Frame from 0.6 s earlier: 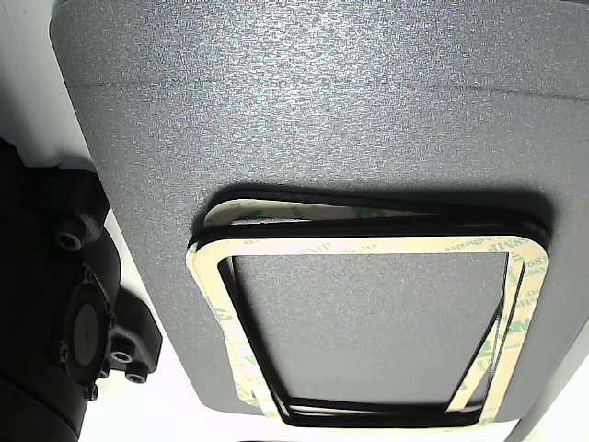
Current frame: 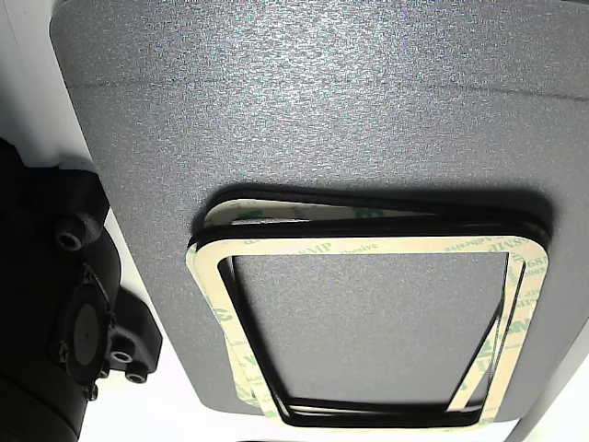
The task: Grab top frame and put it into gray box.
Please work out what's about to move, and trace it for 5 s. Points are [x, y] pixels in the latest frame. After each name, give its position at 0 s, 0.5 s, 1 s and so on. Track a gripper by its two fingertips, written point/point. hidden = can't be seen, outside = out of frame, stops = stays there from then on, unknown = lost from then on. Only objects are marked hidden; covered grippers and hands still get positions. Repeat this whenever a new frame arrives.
black robot gripper: outside outside outside outside outside outside [498, 355]/[587, 357] [498, 337]/[573, 340] [498, 314]/[555, 317] [499, 306]/[543, 309] [501, 301]/[533, 305]

